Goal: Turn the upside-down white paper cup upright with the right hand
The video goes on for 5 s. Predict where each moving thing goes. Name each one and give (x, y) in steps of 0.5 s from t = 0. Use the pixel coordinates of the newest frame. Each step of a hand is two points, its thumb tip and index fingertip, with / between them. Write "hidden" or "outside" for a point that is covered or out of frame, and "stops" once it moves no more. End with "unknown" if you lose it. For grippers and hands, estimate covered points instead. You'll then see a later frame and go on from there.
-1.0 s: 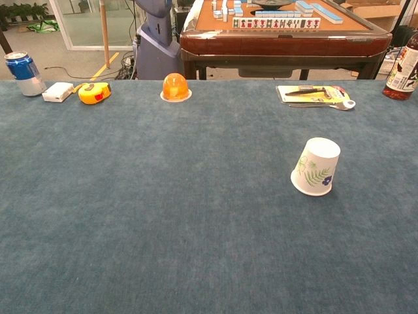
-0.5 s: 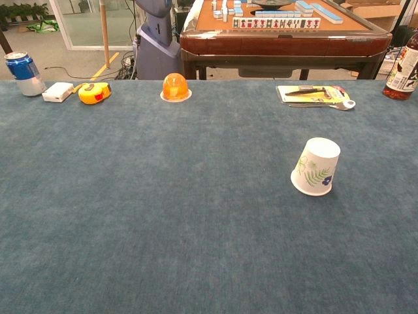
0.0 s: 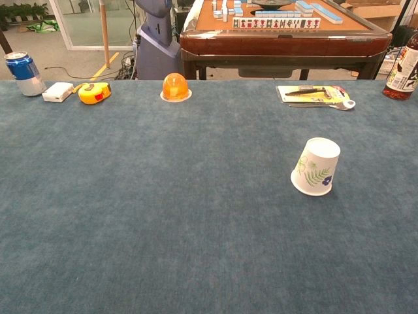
white paper cup with floral print: (316, 167) (316, 167) (316, 167) (316, 167) (316, 166) (313, 150) (323, 145) (336, 168) (341, 167) stops
five-fingered robot hand: outside (415, 154)/(375, 111) (360, 160)/(328, 124) (337, 175)/(307, 140) (327, 171)/(310, 144) (322, 156)/(313, 130) (334, 150)/(323, 122) (347, 174)/(332, 147) (365, 174)/(338, 128) (377, 169)/(342, 123) (361, 179)/(331, 141)

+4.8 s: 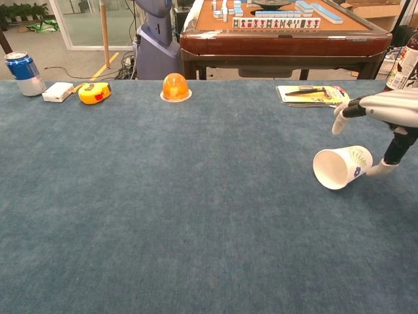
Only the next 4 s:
white paper cup with floral print: (342, 167) (344, 169) (346, 167) (339, 151) (343, 163) (350, 175) (356, 175) (361, 176) (361, 176)
five-fingered robot hand: (367, 173)/(335, 133) (351, 187)/(325, 153) (346, 183)/(332, 156) (338, 161)/(330, 133) (345, 169)/(335, 142) (356, 187)/(336, 151) (379, 181)/(349, 131) (398, 171)/(364, 113) outside

